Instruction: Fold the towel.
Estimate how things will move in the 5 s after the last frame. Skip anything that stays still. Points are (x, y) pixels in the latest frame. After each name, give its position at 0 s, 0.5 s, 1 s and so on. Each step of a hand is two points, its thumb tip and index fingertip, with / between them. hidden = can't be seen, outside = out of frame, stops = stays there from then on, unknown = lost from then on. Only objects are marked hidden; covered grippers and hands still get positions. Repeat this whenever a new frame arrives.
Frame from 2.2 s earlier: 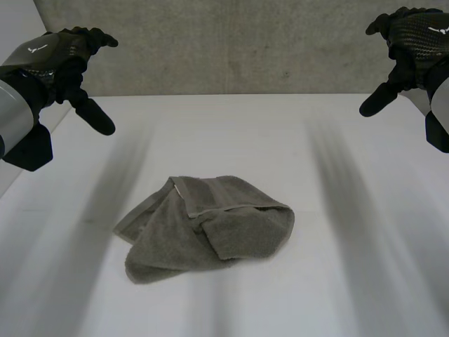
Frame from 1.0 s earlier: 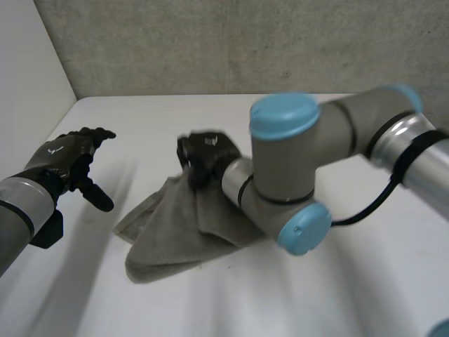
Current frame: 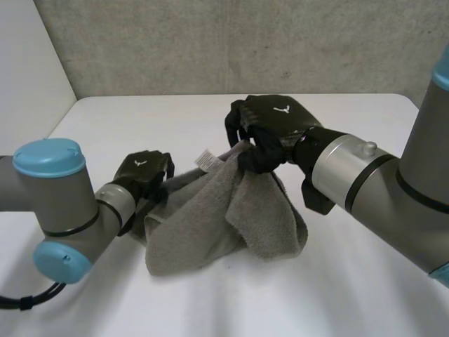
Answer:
gray towel: (221, 210) (225, 204) (230, 198) (230, 195) (224, 198) (224, 198) (224, 198) (217, 200) (208, 202) (196, 204) (187, 140)
left hand: (162, 198)/(170, 175) (154, 199)/(161, 178) (146, 199)/(152, 180) (143, 209)/(152, 177) (145, 232)/(168, 166) (235, 234)/(253, 175) (254, 216)/(264, 187) (220, 215)/(229, 193) (175, 220)/(184, 197) (153, 241)/(162, 218) (120, 121)/(127, 102)
right hand: (243, 161)/(234, 144) (239, 195)/(225, 175) (234, 228)/(215, 207) (252, 245)/(231, 211) (303, 234)/(283, 173) (322, 235)/(306, 175) (324, 238)/(308, 178) (294, 242)/(277, 183) (257, 246)/(239, 187) (264, 199)/(227, 160) (276, 97)/(258, 77)

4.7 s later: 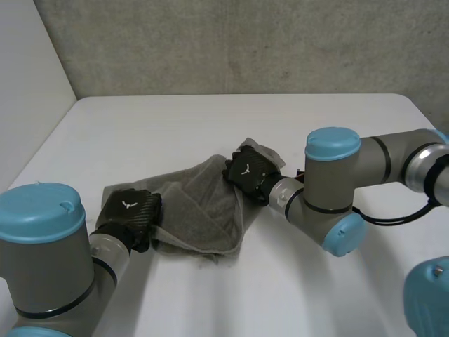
gray towel: (195, 204) (181, 97) (208, 172) (221, 207) (243, 218) (213, 51) (221, 144) (239, 175) (265, 167) (279, 174) (282, 177)
left hand: (149, 244)/(158, 220) (100, 40)/(107, 22) (148, 206)/(154, 187) (144, 234)/(154, 217) (126, 187)/(135, 173) (103, 31)/(112, 29) (146, 170)/(155, 158) (160, 230)/(177, 186) (163, 220)/(176, 174) (159, 216)/(170, 173) (170, 233)/(183, 189)
right hand: (256, 201)/(227, 177) (290, 27)/(278, 11) (288, 194)/(275, 175) (314, 233)/(294, 210) (340, 213)/(314, 190) (346, 49)/(334, 32) (313, 164)/(301, 141) (314, 169)/(305, 148) (334, 132)/(325, 107) (343, 119)/(335, 94) (346, 119)/(338, 94)

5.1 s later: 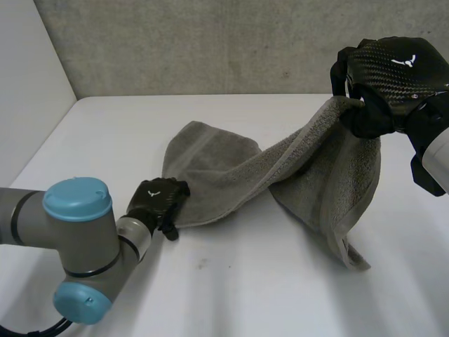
gray towel: (282, 177) (278, 182) (245, 194) (251, 118) (241, 145) (231, 172) (229, 184) (240, 194) stops
left hand: (173, 237)/(187, 192) (150, 190)/(152, 170) (111, 165)/(117, 148) (106, 47)/(112, 31) (117, 122)/(125, 104) (128, 196)/(139, 178) (134, 241)/(147, 222) (135, 241)/(148, 222) (138, 208)/(149, 190) (139, 208)/(151, 191) (141, 213)/(153, 196)
right hand: (347, 119)/(339, 94) (355, 136)/(346, 113) (352, 191)/(334, 170) (345, 52)/(335, 29) (347, 111)/(332, 87) (348, 170)/(329, 146) (380, 207)/(354, 169) (381, 228)/(351, 177) (342, 251)/(321, 197) (368, 258)/(346, 212) (374, 254)/(355, 217)

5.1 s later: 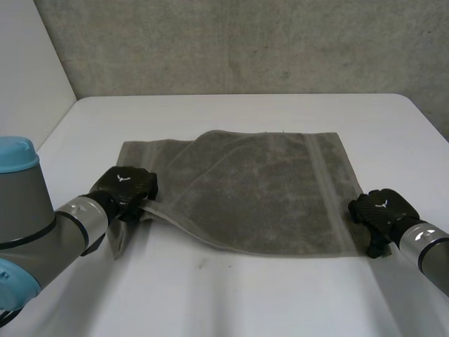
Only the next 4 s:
gray towel: (242, 195) (240, 185) (242, 181) (242, 184) (241, 189) (239, 195) stops
left hand: (141, 213)/(153, 197) (142, 216)/(154, 199) (137, 220)/(148, 203) (133, 209)/(144, 191) (134, 187)/(144, 170) (134, 166)/(144, 150) (128, 168)/(151, 130) (122, 177)/(148, 120) (122, 201)/(142, 139)
right hand: (373, 253)/(355, 218) (372, 222)/(360, 201) (388, 217)/(377, 196) (390, 206)/(379, 186) (379, 188)/(367, 167) (368, 169)/(355, 148) (370, 155)/(354, 111) (379, 160)/(368, 108) (381, 220)/(366, 171)

